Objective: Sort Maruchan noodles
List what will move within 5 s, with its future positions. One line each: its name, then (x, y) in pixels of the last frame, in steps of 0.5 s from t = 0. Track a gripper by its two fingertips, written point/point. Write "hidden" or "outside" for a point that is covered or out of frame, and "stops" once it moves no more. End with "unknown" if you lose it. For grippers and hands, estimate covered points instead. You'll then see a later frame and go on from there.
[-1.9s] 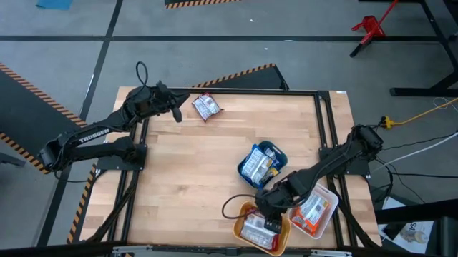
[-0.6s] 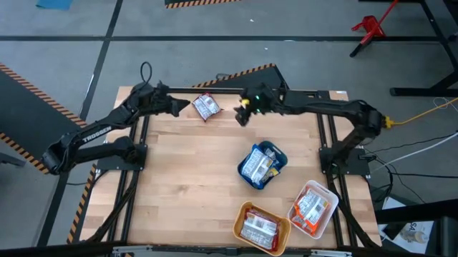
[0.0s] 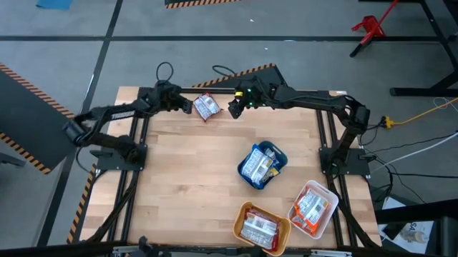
dark red noodle packet: (207, 106) (207, 106) (209, 112) (214, 124) (215, 132) (214, 133) (214, 133) (214, 133) (210, 137) stops
robot's left gripper: (190, 101)/(193, 102) (200, 95)/(203, 96) (204, 104)/(206, 105) (209, 127)/(209, 127) (210, 133)/(210, 133) (209, 134)/(209, 134) (209, 134)/(209, 134) (209, 133)/(209, 133) (206, 121)/(206, 121) (200, 116)/(200, 116) (198, 116)/(198, 116)
robot's right gripper: (229, 103)/(235, 97) (229, 103)/(235, 98) (229, 103)/(235, 98) (223, 120)/(228, 114) (222, 130)/(226, 124) (219, 135)/(229, 128) (216, 137)/(225, 132) (218, 138)/(224, 135) (219, 138)/(222, 137) (220, 139)/(220, 139) (218, 132)/(218, 132)

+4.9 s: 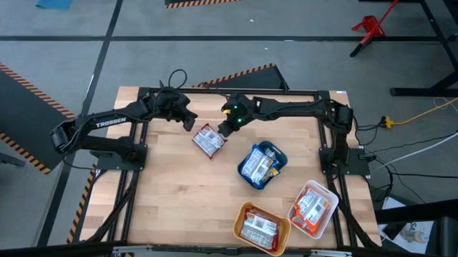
robot's left gripper: (198, 116)/(198, 116) (196, 130)/(196, 130) (197, 135)/(197, 135) (198, 140)/(198, 140) (196, 146)/(196, 146) (195, 146)/(195, 146) (195, 145)/(195, 145) (196, 144)/(196, 144) (197, 144)/(197, 144) (198, 144)/(198, 144) (194, 139)/(194, 139)
robot's right gripper: (218, 132)/(218, 132) (216, 130)/(221, 126) (216, 128)/(223, 123) (216, 128)/(222, 123) (215, 137)/(222, 132) (212, 137)/(219, 134) (208, 143)/(215, 141) (208, 147)/(215, 146) stops

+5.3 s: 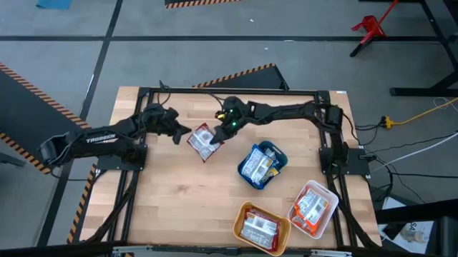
dark red noodle packet: (205, 142) (228, 170) (248, 196) (254, 213) (259, 227) stops
robot's left gripper: (192, 131)/(192, 131) (189, 122)/(189, 122) (188, 121)/(188, 121) (188, 119)/(188, 119) (188, 119)/(188, 119) (188, 119)/(188, 119) (188, 118)/(188, 118) (188, 118)/(188, 118) (187, 118)/(187, 118) (191, 114)/(191, 114) (180, 109)/(180, 109)
robot's right gripper: (210, 144)/(212, 143) (231, 156)/(232, 155) (256, 197)/(257, 194) (266, 218)/(267, 213) (266, 228)/(268, 223) (265, 226)/(266, 222) (266, 226)/(268, 222) (266, 228)/(269, 219) (270, 220)/(273, 212) (269, 163)/(272, 159) (283, 119)/(283, 109)

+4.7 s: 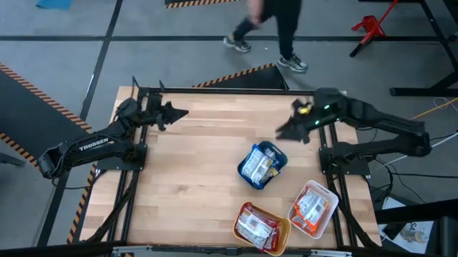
robot's left gripper: (188, 112)/(188, 112) (177, 117)/(177, 117) (173, 125)/(173, 125) (172, 129)/(172, 129) (174, 141)/(174, 141) (172, 141)/(172, 141) (174, 138)/(174, 138) stops
robot's right gripper: (275, 143)/(275, 138) (290, 118)/(288, 109) (303, 112)/(301, 104) (297, 121)/(296, 115) (289, 133)/(289, 126) (287, 138)/(287, 128) (285, 141)/(286, 131) stops

